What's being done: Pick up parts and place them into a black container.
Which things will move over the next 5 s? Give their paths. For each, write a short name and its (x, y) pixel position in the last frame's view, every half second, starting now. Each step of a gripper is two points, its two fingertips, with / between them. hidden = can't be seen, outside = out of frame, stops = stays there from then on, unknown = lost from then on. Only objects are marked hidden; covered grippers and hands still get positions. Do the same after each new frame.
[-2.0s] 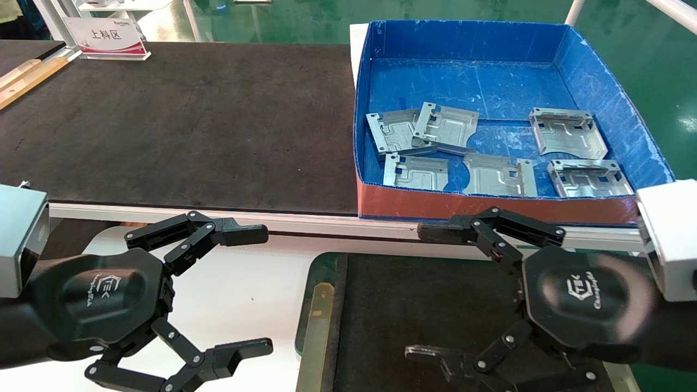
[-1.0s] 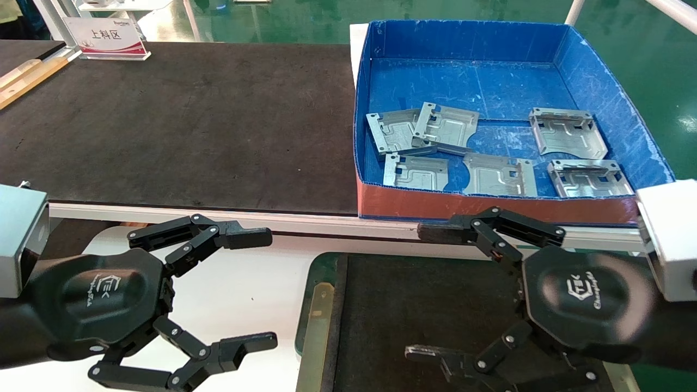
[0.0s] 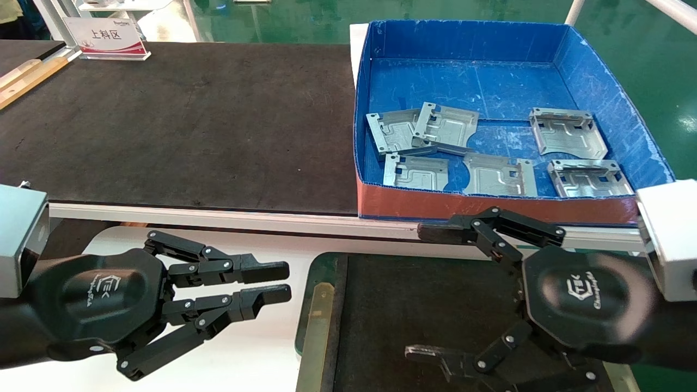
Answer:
robot's left gripper: (265, 291)/(265, 267) (266, 282)/(266, 275) (266, 287)/(265, 270) (261, 306)/(260, 255) (251, 325)/(251, 242) (247, 331)/(247, 238) stops
robot's right gripper: (427, 346)/(430, 250) (427, 346)/(430, 250) (427, 346)/(430, 250) (427, 320)/(434, 233) (463, 144)/(495, 104) (537, 54)/(579, 42) (543, 73)/(582, 74) (522, 104)/(559, 105) (519, 121)/(556, 121) (521, 123)/(556, 123) (520, 125)/(543, 124)

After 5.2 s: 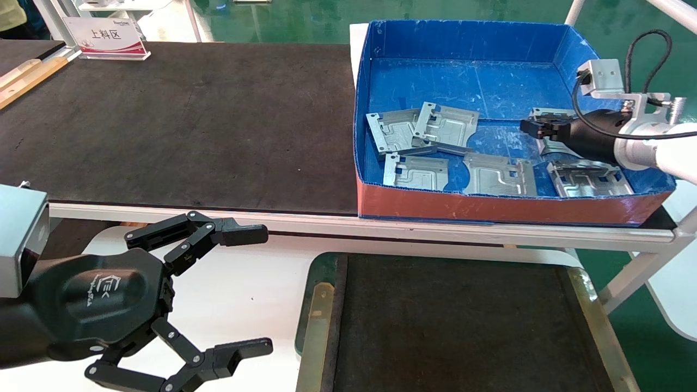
stamped metal bracket: (567, 134) (568, 116) (566, 89) (532, 83) (484, 171) (446, 263) (412, 351) (395, 325) (383, 314) (376, 308) (374, 303)
robot's right gripper: (522, 125)/(539, 124) (532, 123)/(537, 122) (532, 85)/(534, 84) (504, 85)/(505, 83) (474, 184)/(475, 182) (420, 350)/(420, 347) (392, 382)/(393, 379) (380, 357)/(381, 355) (368, 341)/(368, 338) (364, 338)/(365, 336) (363, 333)/(363, 331)

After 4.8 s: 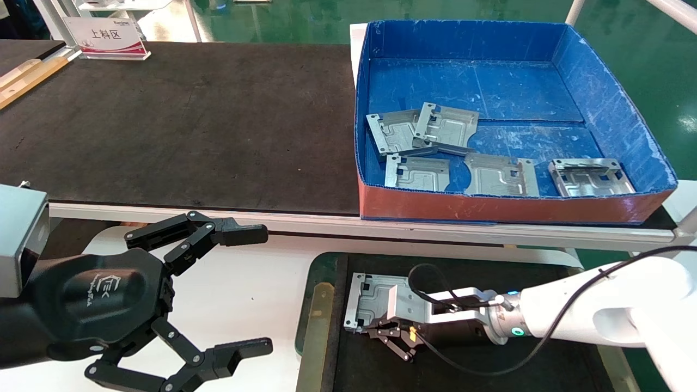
robot's right gripper: (364, 335)/(364, 333) (361, 333)/(361, 330) (359, 328)/(360, 320) (350, 299)/(354, 273) (366, 232)/(376, 180) (382, 216)/(393, 155) (393, 238)/(403, 172) (405, 267)/(414, 194) (417, 303)/(423, 220) (426, 344)/(430, 249) (427, 349)/(431, 253)

